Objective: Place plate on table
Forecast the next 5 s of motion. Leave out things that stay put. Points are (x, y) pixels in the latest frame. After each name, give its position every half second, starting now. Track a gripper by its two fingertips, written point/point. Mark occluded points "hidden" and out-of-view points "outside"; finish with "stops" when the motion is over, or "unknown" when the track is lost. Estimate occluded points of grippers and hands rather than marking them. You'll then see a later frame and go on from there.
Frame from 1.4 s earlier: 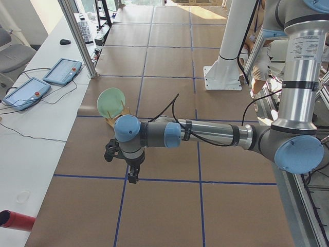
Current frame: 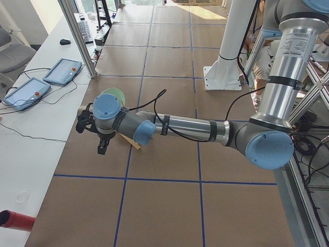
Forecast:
light green plate: (111, 103) (111, 103) (111, 103) (111, 103) (111, 103) (110, 103) (109, 103) (112, 93) (117, 81) (127, 74) (147, 82)
black robot gripper: (101, 154)/(103, 151) (100, 139)/(102, 136) (99, 123)/(101, 121) (98, 108)/(100, 105) (100, 106)/(101, 104) (100, 105)/(101, 103) (100, 103)/(101, 102) (103, 93)/(104, 91) (109, 81)/(110, 79) (119, 72)/(120, 71) (141, 74)/(142, 72)

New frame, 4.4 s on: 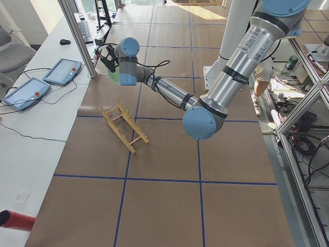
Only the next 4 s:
light green plate: (121, 72) (142, 79) (157, 87) (163, 94) (166, 98) stops
black robot gripper: (113, 72)/(114, 70) (135, 73)/(136, 72) (153, 77)/(153, 75) (161, 85)/(161, 82) (155, 97)/(156, 95) (134, 116)/(136, 115) (113, 134)/(116, 135) (123, 175)/(125, 173) (134, 186)/(135, 182)

